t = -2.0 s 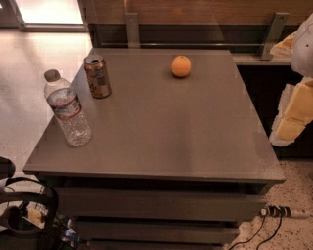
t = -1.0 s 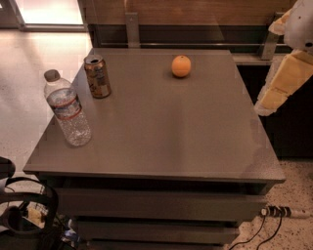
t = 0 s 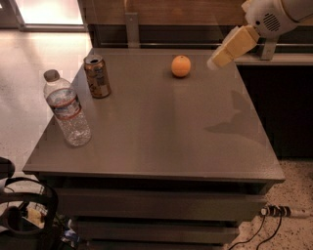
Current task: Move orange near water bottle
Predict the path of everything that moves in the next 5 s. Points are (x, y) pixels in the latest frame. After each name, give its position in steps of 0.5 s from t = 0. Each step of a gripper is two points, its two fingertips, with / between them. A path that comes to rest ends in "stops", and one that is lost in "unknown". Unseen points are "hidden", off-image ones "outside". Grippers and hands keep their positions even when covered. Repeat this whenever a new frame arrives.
robot gripper: (210, 65)/(243, 6) (206, 65)/(238, 8) (196, 62)/(226, 14) (178, 60)/(209, 22) (166, 62)/(197, 28) (161, 69)/(191, 40) (159, 76)/(187, 50) (164, 73)/(179, 57) (165, 71)/(175, 60) stops

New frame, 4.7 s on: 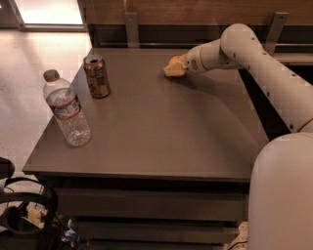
orange: (179, 66) (179, 66) (179, 66) (177, 64) (178, 61) (181, 57) (181, 64) (171, 82) (151, 99) (134, 108) (125, 117)
robot gripper: (165, 70)/(174, 60) (165, 70)/(174, 60) (165, 70)/(174, 60) (164, 69)/(173, 58) (164, 66)/(174, 55) (167, 62)/(177, 50) (165, 70)/(176, 56) (153, 89)/(165, 74) (134, 107)/(145, 90) (118, 118)/(128, 99) (110, 128)/(119, 107)

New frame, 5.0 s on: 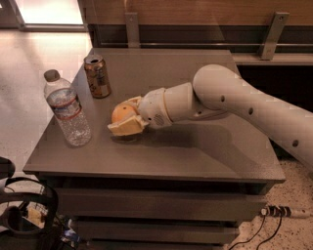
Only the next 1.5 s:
orange: (125, 117) (122, 122) (119, 124) (117, 126)
robot gripper: (110, 128)/(119, 107) (106, 133)/(111, 112) (104, 136)/(108, 113) (101, 140)/(107, 113)

